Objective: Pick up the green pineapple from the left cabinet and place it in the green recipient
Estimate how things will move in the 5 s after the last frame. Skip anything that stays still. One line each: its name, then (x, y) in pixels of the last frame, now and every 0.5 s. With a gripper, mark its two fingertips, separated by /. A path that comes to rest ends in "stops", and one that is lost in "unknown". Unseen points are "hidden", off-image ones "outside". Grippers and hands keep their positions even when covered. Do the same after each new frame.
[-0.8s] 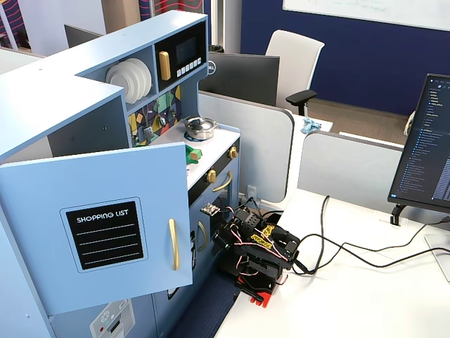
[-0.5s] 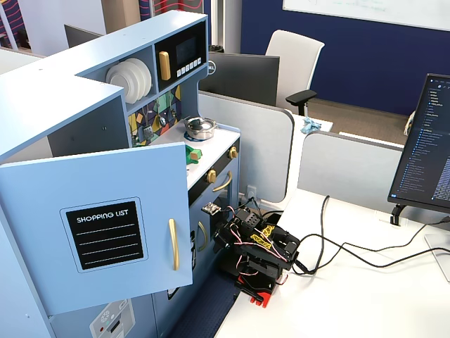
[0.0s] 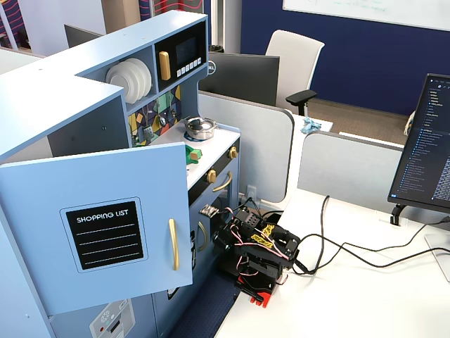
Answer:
black robot gripper: (213, 254)/(212, 255) (185, 254)/(184, 257) (168, 234)/(167, 238) (153, 230)/(152, 241) (144, 229)/(142, 244) (135, 228)/(133, 247) (129, 230)/(126, 249) (119, 235)/(118, 252) (111, 246)/(110, 255) (129, 236)/(127, 245) (156, 201)/(153, 209)

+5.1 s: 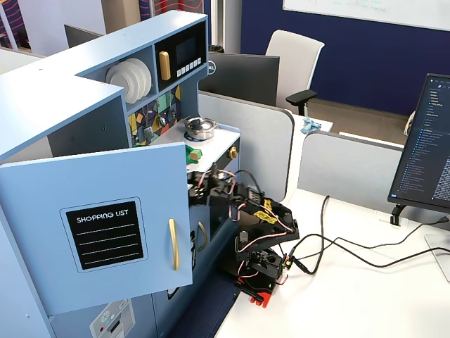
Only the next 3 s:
green toy pineapple: hidden hidden (159, 131) (143, 136) hidden hidden hidden
black robot gripper: (162, 192)/(159, 200) (164, 168)/(159, 175) (159, 132)/(150, 138) (144, 137)/(136, 142) (146, 136)/(138, 150) (176, 180)/(171, 190) (198, 227)/(196, 232)

